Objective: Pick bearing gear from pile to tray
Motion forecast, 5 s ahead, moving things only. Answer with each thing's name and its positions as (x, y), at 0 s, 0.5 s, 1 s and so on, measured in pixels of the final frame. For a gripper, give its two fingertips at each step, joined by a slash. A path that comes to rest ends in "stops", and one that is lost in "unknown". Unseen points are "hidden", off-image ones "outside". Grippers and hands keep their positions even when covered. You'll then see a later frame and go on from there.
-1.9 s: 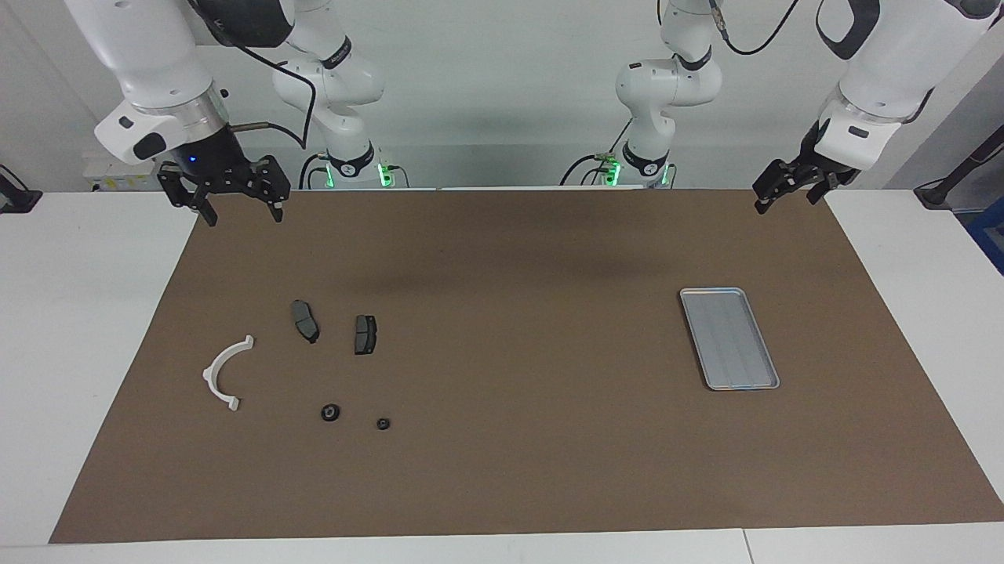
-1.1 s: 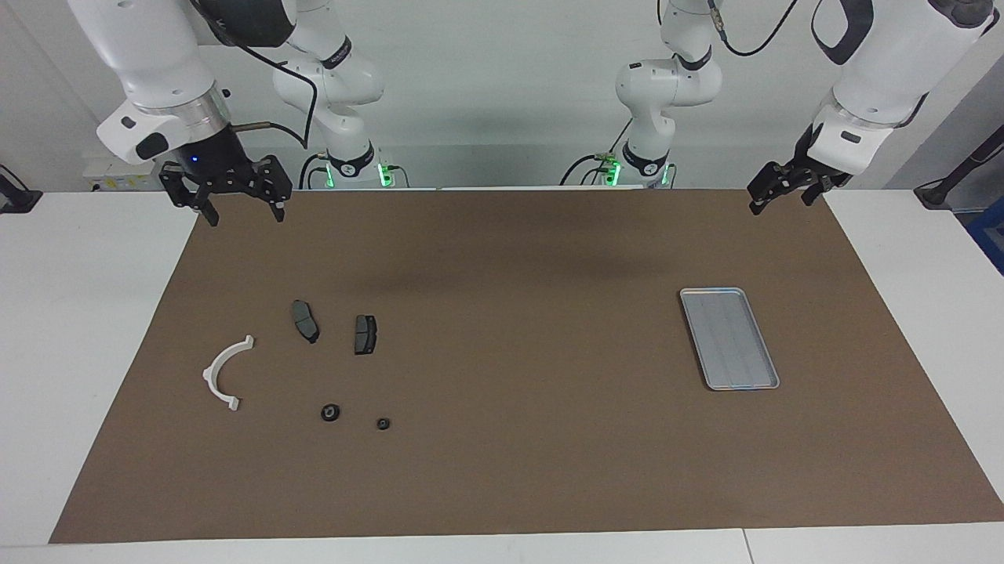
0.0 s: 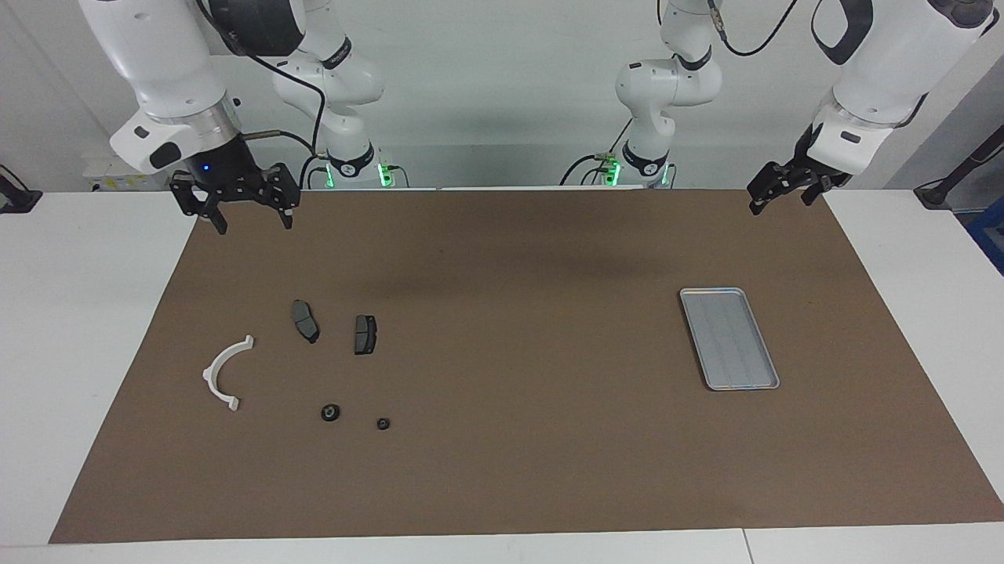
larger black bearing gear: (329, 412) (329, 412) (329, 412) (329, 412) (329, 412) (329, 412) (329, 412) (329, 412) (329, 413) (329, 409) (359, 371)
robot's right gripper: (226, 231)/(286, 226) (253, 311)/(307, 307) (298, 360)/(347, 362) (306, 392)/(351, 396) (309, 404)/(354, 407) (303, 410)/(348, 413) (302, 417)/(338, 420) (305, 417)/(338, 421) (313, 416)/(334, 419) (316, 416)/(332, 418) (330, 376)/(347, 379)

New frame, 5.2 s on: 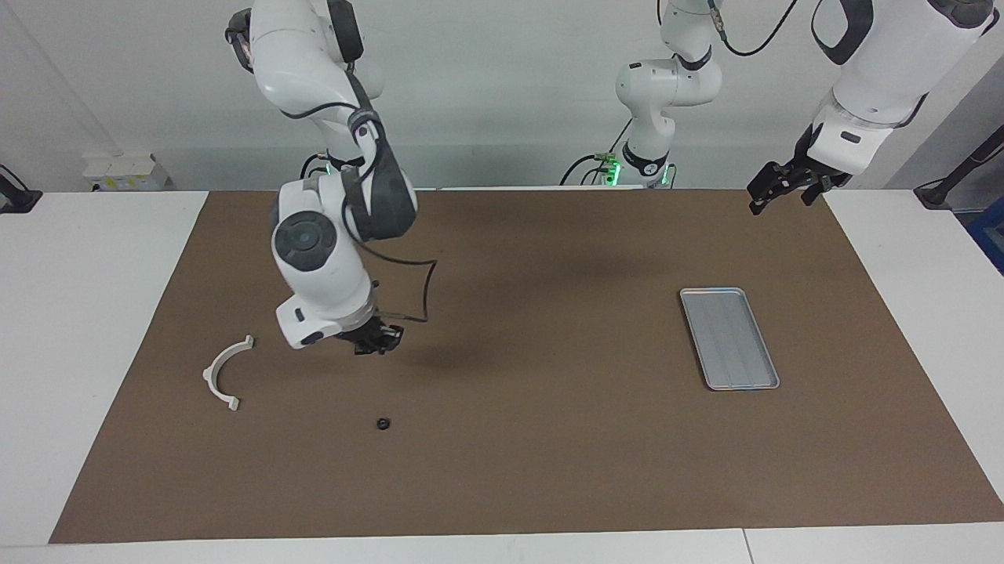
larger black bearing gear: (378, 346) (508, 298) (549, 302) (553, 323) stops
robot's left gripper: (758, 210)/(806, 200) (758, 210)/(806, 200) (758, 210)/(806, 200) (758, 210)/(806, 200) (758, 210)/(806, 200) (758, 210)/(806, 200) (752, 214)/(798, 201) (675, 253)/(711, 233) (582, 317)/(616, 296) (550, 345)/(582, 324) (545, 341)/(569, 326)
robot's right gripper: (388, 331)/(405, 336) (510, 283)/(525, 291) (547, 311)/(560, 319) (547, 326)/(560, 334) (545, 325)/(563, 336) (521, 319)/(556, 342) (417, 364)/(464, 376) (349, 409)/(397, 413) (353, 410)/(400, 412) (359, 416)/(402, 418) (358, 418)/(400, 420)

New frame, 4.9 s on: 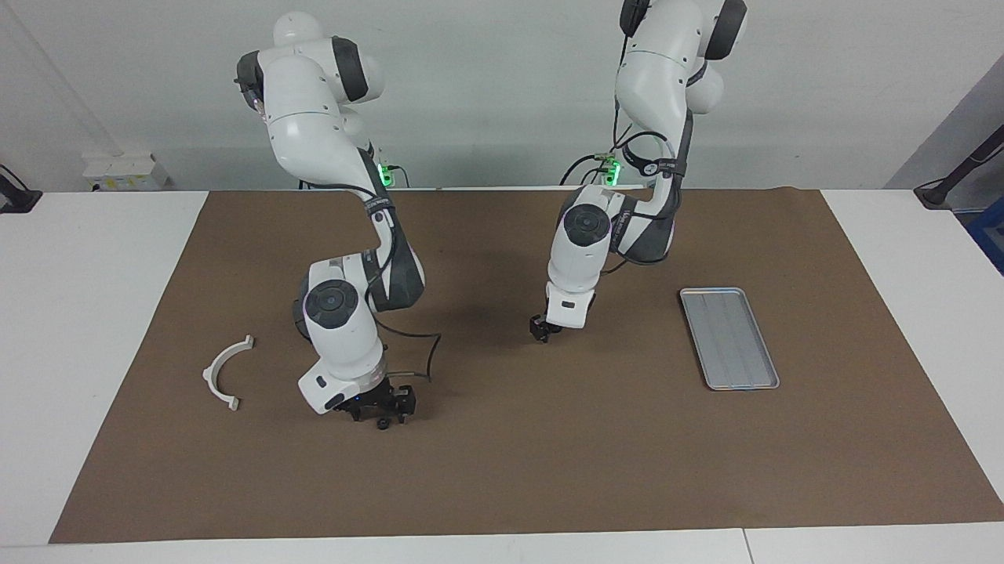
larger black bearing gear: (554, 326) (550, 326) (547, 327) (583, 323) (692, 304) (719, 306) stops
smaller black bearing gear: (383, 423) (383, 423) (379, 423) (380, 414) (403, 375) (491, 317) (546, 305) (575, 310) (573, 326) stops
robot's left gripper: (545, 342)/(570, 326) (546, 338)/(566, 326) (548, 335)/(560, 328) (601, 335)/(614, 328) (701, 309)/(715, 305) (717, 310)/(732, 307) (710, 311)/(724, 309) (715, 310)/(729, 309) (711, 310)/(725, 309) (706, 311)/(728, 309) (704, 312)/(744, 309)
robot's right gripper: (358, 418)/(399, 420) (365, 421)/(391, 422) (371, 422)/(382, 423) (371, 419)/(383, 420) (385, 369)/(397, 371) (495, 307)/(506, 311) (567, 285)/(577, 290) (573, 314)/(582, 319) (567, 325)/(576, 330) (566, 330)/(575, 334) (553, 325)/(574, 336)

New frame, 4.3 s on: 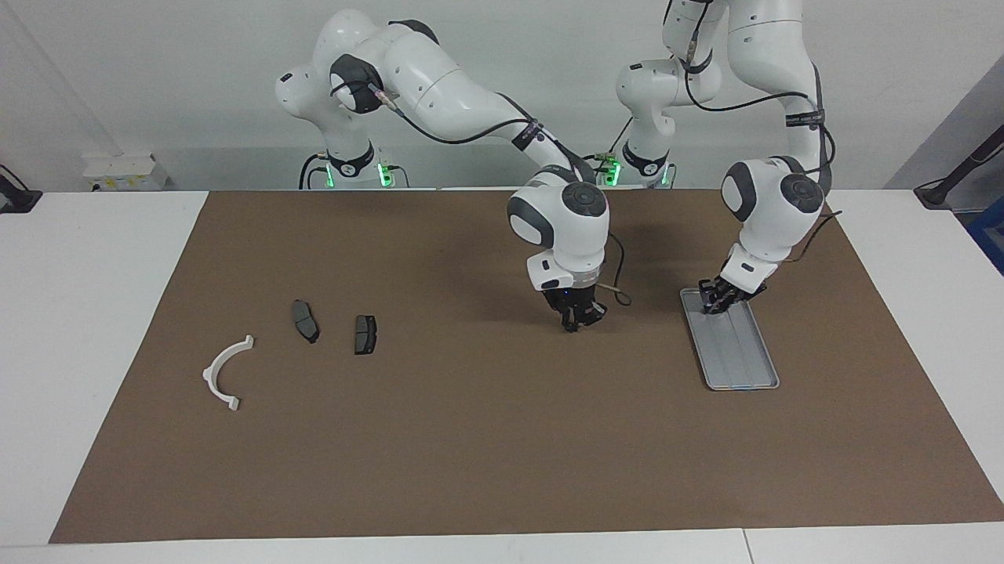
smaller black bearing gear: (571, 327) (570, 329) (569, 331) (568, 332) (568, 332) (568, 332) (563, 332) (560, 334) (566, 333) (647, 330) (726, 334)
robot's left gripper: (709, 311)/(723, 310) (703, 312)/(741, 308) (705, 316)/(742, 307) (608, 321)/(644, 306) (547, 345)/(579, 328) (553, 343)/(578, 330) (556, 340)/(577, 329) (558, 341)/(576, 332) (564, 339)/(572, 335) (648, 334)/(658, 330) (740, 334)/(749, 332)
robot's right gripper: (567, 327)/(576, 331) (565, 330)/(575, 335) (533, 316)/(570, 339) (441, 300)/(492, 313) (289, 299)/(350, 294) (251, 304)/(313, 298) (222, 299)/(285, 293) (208, 251)/(273, 246) (220, 206)/(281, 202) stops

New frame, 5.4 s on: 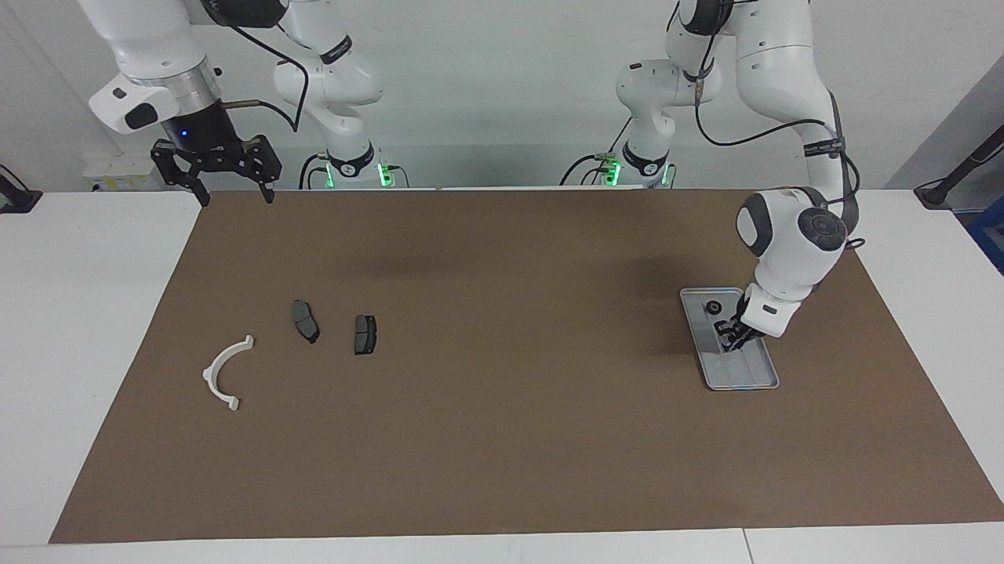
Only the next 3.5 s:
robot's left gripper: (729, 348)/(739, 346) (728, 353)/(737, 351) (725, 351)/(750, 345) (755, 287)/(798, 277) (776, 217)/(820, 206) (771, 226)/(815, 215) stops

